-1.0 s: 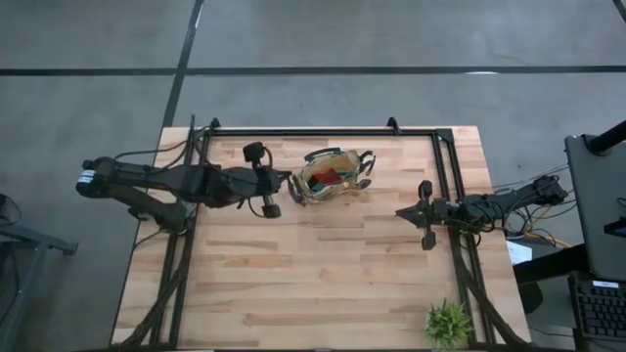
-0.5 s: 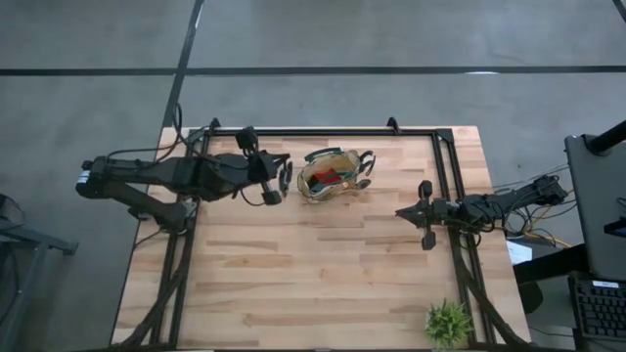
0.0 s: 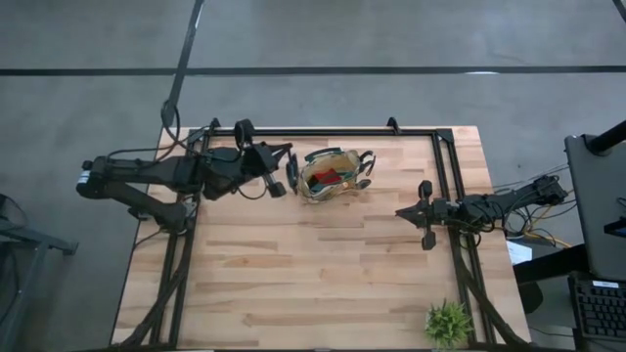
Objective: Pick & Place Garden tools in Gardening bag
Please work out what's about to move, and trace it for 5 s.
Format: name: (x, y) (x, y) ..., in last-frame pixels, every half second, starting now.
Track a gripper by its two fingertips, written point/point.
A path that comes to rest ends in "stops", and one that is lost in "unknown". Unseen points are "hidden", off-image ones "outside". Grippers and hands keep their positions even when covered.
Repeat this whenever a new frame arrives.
dark green garden tool: (292, 171) (296, 167) (300, 162) (299, 167) (297, 181) (296, 170) (298, 179) stops
robot's left gripper: (281, 139)/(281, 139) (297, 136)/(297, 136) (298, 124)/(298, 124) (297, 137)/(297, 137) (297, 163)/(297, 163) (294, 143)/(294, 143) (297, 147)/(297, 147) (318, 179)/(318, 179) (312, 174)/(313, 175) (303, 161)/(309, 171) (285, 187)/(285, 189)

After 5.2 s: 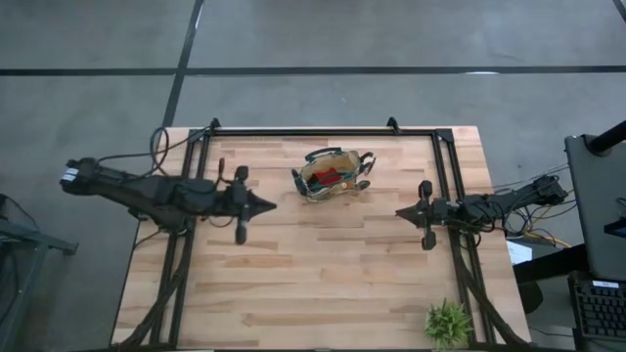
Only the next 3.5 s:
robot's left gripper: (273, 199)/(273, 199) (252, 205)/(252, 205) (237, 200)/(237, 201) (243, 205)/(243, 206) stops

